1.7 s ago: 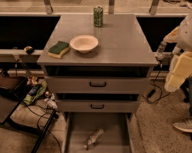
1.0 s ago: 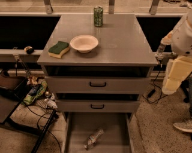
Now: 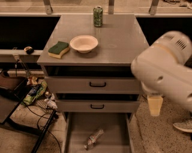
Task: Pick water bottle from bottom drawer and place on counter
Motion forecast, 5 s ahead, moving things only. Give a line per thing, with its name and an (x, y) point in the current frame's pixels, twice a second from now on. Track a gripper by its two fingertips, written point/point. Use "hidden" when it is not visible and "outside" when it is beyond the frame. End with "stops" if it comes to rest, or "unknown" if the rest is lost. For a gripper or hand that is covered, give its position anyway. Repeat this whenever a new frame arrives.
robot gripper: (155, 115)/(150, 78) (151, 128)/(146, 94) (148, 132)/(139, 101) (142, 134)/(129, 106) (133, 139)/(113, 116) (127, 141)/(107, 119) (124, 141)/(103, 121) (119, 142)/(99, 123) (113, 140)/(95, 125) (108, 140)/(92, 126) (103, 141)/(92, 131)

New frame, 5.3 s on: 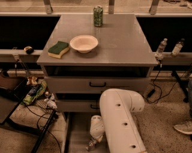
clear plastic water bottle: (95, 140) (95, 140) (95, 140) hidden hidden hidden (109, 135) (112, 122) (113, 120) (116, 92) (116, 58)
robot gripper: (100, 141)/(93, 135) (99, 141)/(92, 136) (98, 142)/(92, 137) (99, 146)/(93, 143) (100, 150)/(93, 149) (104, 150)/(96, 148) (112, 140)/(104, 133) (115, 126)/(111, 118) (116, 123)/(113, 115) (119, 94)/(116, 86) (119, 61)/(115, 52)

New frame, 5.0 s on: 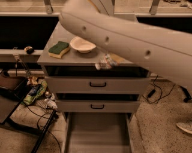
clear plastic water bottle: (116, 58) (119, 28) (133, 14) (147, 20) (140, 32) (131, 40) (131, 39) (131, 40) (131, 42) stops
robot gripper: (119, 61)/(115, 52) (123, 30)/(120, 22) (136, 17)/(135, 9) (149, 25)/(149, 16) (141, 37)/(142, 28) (132, 44)/(133, 36) (132, 44)/(133, 36) (132, 45)/(133, 36) (131, 50)/(133, 34) (130, 53)/(133, 31) (130, 56)/(132, 29)

